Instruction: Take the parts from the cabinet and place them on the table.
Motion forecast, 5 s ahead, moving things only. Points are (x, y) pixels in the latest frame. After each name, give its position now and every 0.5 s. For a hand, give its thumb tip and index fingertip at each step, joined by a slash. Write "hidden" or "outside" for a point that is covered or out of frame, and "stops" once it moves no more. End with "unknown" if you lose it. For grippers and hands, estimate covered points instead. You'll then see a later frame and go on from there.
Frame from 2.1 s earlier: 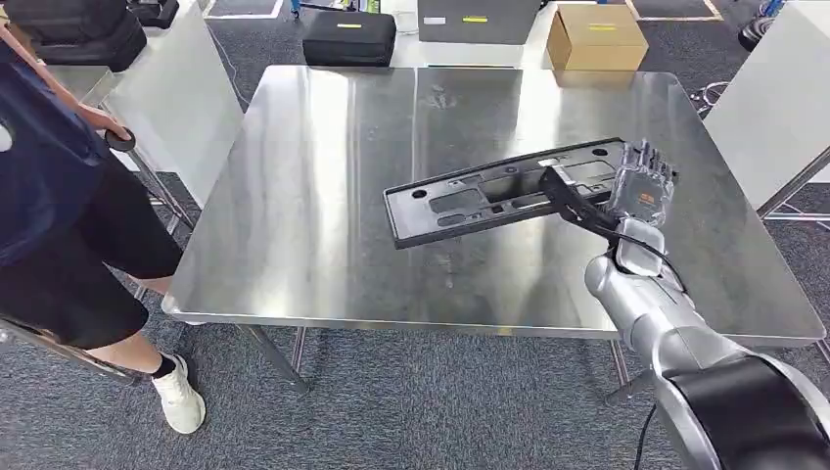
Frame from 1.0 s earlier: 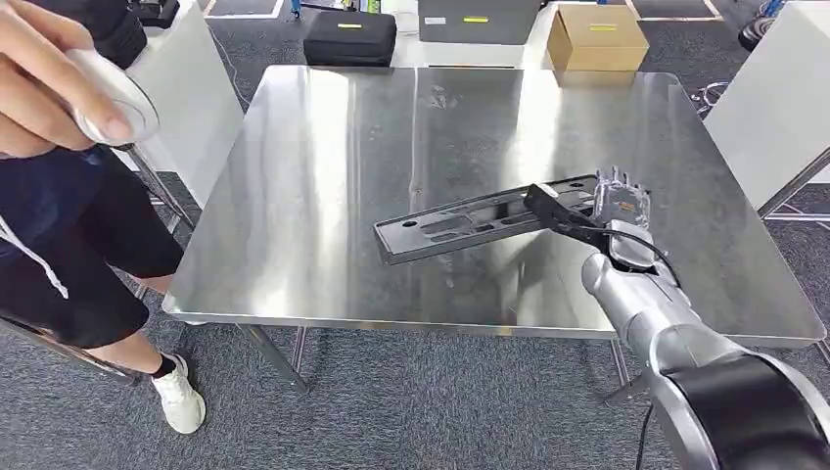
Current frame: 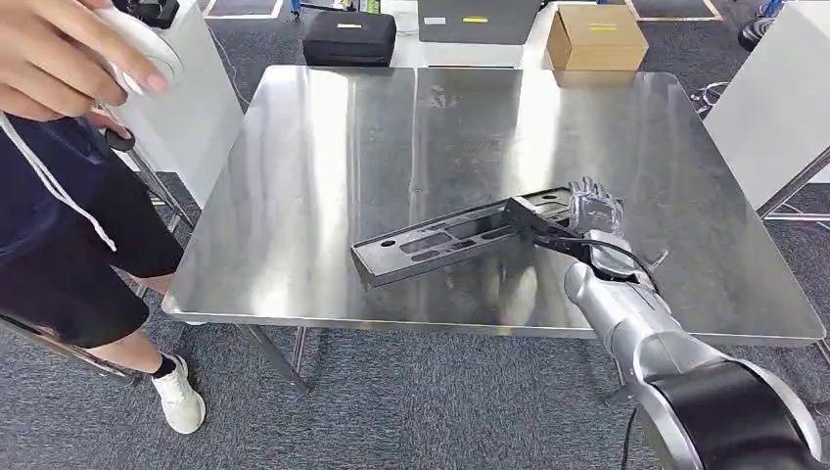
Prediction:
black plastic license plate bracket: (464, 235) (458, 234) (454, 230) (453, 230) (453, 229) (454, 229) (451, 231) (445, 236) (419, 268) (409, 279) (413, 272)
right robot hand: (560, 216)/(572, 183) (555, 214)/(568, 183) (554, 210)/(565, 177) (553, 209)/(565, 176) (553, 209)/(565, 174) (554, 208)/(565, 173) (550, 208)/(562, 174) (542, 208)/(554, 175) (500, 205)/(507, 172) (483, 205)/(488, 171) (487, 206)/(495, 172)
human hand (holding white controller) on the left: (109, 4)/(163, 86) (104, 0)/(157, 55) (99, 0)/(152, 40) (104, 0)/(158, 32) (71, 6)/(118, 37) (12, 17)/(46, 52) (19, 9)/(73, 59) outside (52, 0)/(36, 31) outside outside
human hand (holding cart handle) on the right: (128, 135)/(112, 135) (130, 132)/(112, 134) (130, 132)/(112, 134) (131, 132)/(112, 134) (119, 138)/(100, 140) (99, 146)/(79, 150) (92, 152)/(72, 154) (70, 171)/(50, 171) stops

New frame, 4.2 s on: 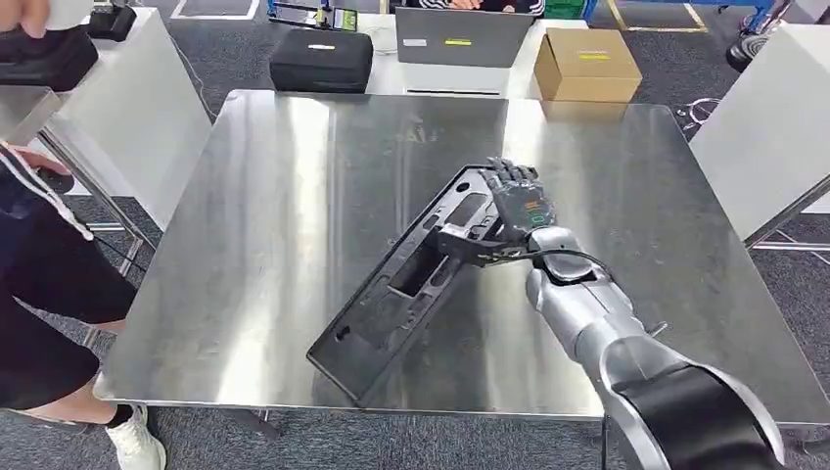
black plastic license plate bracket: (407, 283) (411, 276) (415, 269) (426, 261) (458, 255) (459, 268) (455, 276) (436, 266) (427, 246) (429, 246) (427, 257)
right robot hand: (480, 204)/(484, 170) (484, 205)/(491, 171) (489, 207)/(498, 173) (503, 208)/(513, 175) (541, 211)/(550, 179) (536, 222)/(544, 189) (530, 222)/(536, 189) (510, 206)/(513, 172) (503, 183)/(507, 149) (505, 183)/(510, 149) (500, 193)/(504, 159)

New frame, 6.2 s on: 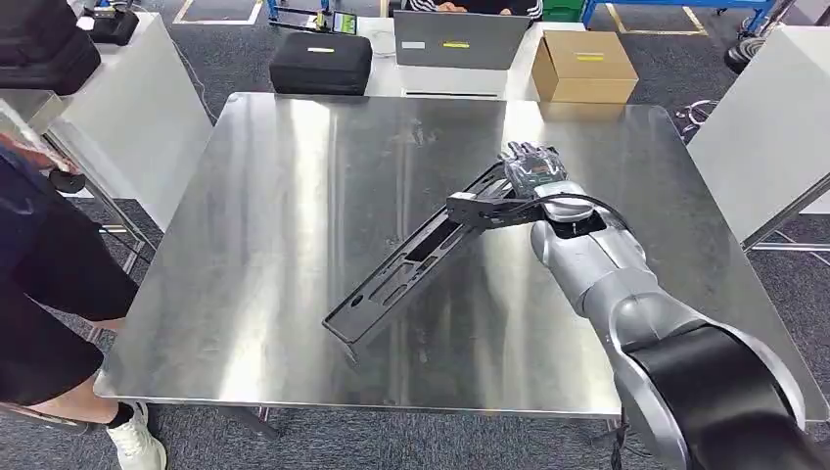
black plastic license plate bracket: (423, 253) (421, 269) (416, 252) (414, 254) (412, 278) (408, 294) (399, 277) (388, 245) (387, 251) (388, 268) (392, 305)
right robot hand: (495, 188)/(501, 154) (494, 209)/(498, 175) (493, 190)/(497, 155) (489, 191)/(493, 156) (485, 216)/(490, 184) (482, 234)/(489, 204) (477, 213)/(483, 180) (471, 171)/(472, 135) (471, 179)/(473, 144) (470, 201)/(474, 167) (467, 248)/(473, 217)
human hand (holding white controller) on the left: outside outside outside (112, 0)/(141, 38) (132, 30)/(170, 79) (145, 20)/(161, 63) outside outside outside (189, 73)/(228, 117) (185, 45)/(215, 76)

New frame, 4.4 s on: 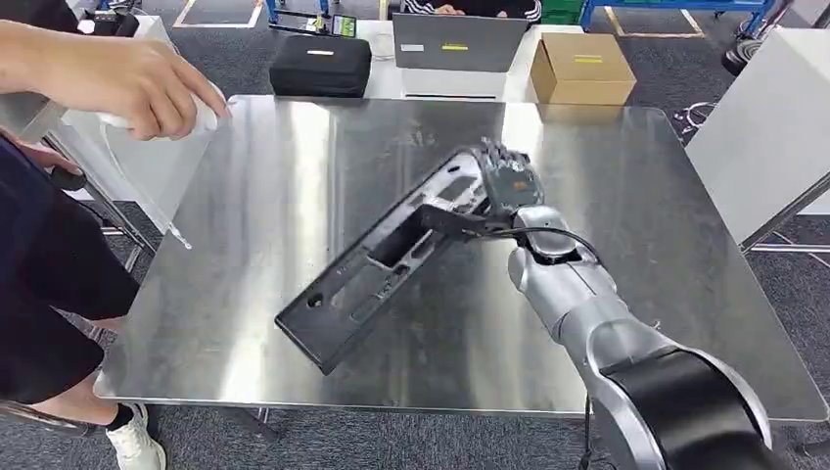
black plastic license plate bracket: (386, 256) (392, 305) (393, 301) (394, 275) (375, 219) (360, 180) (353, 166) (345, 152) (345, 175) (348, 208) (343, 206)
right robot hand: (471, 186)/(475, 151) (467, 248)/(473, 217) (468, 241)/(473, 209) (472, 207)/(478, 171) (476, 165)/(485, 130) (476, 141)/(488, 107) (471, 142)/(483, 110) (465, 143)/(478, 114) (458, 145)/(469, 118) (450, 147)/(459, 122) (447, 145)/(457, 121)
human hand (holding white controller) on the left: (189, 73)/(230, 117) (186, 60)/(218, 98) (182, 0)/(205, 10) outside outside outside outside outside outside outside outside

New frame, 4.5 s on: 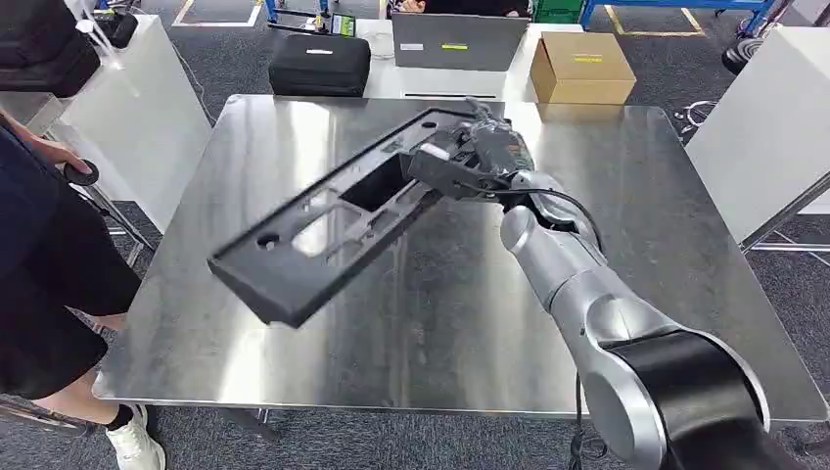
black plastic license plate bracket: (348, 208) (343, 206) (338, 204) (333, 201) (327, 196) (329, 197) (343, 176) (375, 121) (408, 67) (340, 137) (313, 142)
right robot hand: (450, 147)/(459, 122) (447, 145)/(457, 121) (444, 143)/(454, 119) (441, 143)/(453, 120) (439, 150)/(452, 125) (438, 145)/(449, 119) (439, 137)/(442, 115) (443, 125)/(429, 112) (447, 114)/(415, 110) (415, 159)/(391, 168) (405, 180)/(379, 194)

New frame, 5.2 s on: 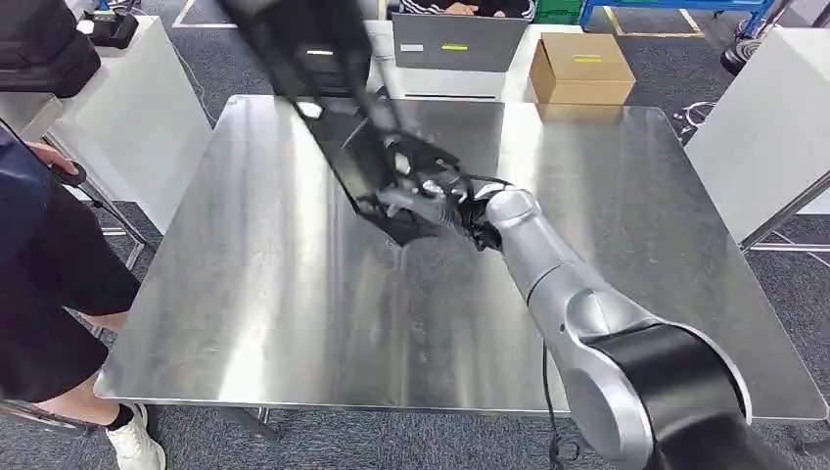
black plastic license plate bracket: (332, 104) (435, 113) (538, 122) (586, 125) (554, 120) (490, 127) (435, 131) (426, 136) (358, 200) stops
right robot hand: (412, 171)/(379, 184) (471, 184)/(441, 189) (530, 196)/(502, 193) (561, 201)/(534, 196) (550, 194)/(520, 197) (544, 198)/(519, 198) (541, 202)/(520, 197) (538, 183)/(515, 180) (525, 133)/(501, 133) (516, 109)/(483, 112) (547, 157)/(488, 127)
human hand (holding white controller) on the left: outside outside outside (143, 0)/(193, 40) (123, 0)/(174, 27) (121, 0)/(170, 16) (123, 0)/(170, 6) outside outside outside outside

